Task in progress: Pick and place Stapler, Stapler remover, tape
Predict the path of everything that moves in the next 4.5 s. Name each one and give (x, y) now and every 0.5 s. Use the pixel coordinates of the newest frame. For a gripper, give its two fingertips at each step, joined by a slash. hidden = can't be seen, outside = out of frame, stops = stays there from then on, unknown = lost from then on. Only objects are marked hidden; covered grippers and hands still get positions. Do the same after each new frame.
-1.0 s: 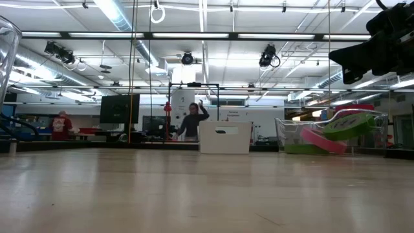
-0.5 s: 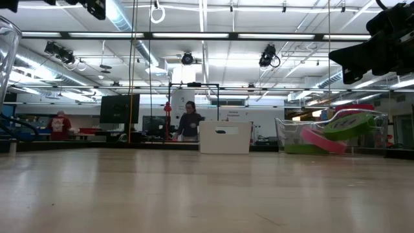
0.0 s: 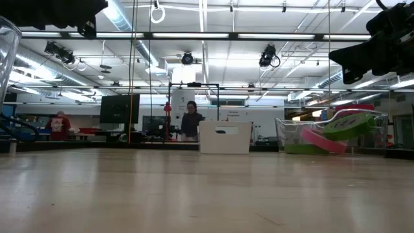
robot's left gripper: (107, 3)/(107, 3) (103, 21)/(103, 21) (102, 34)/(101, 34) (101, 53)/(101, 53) stops

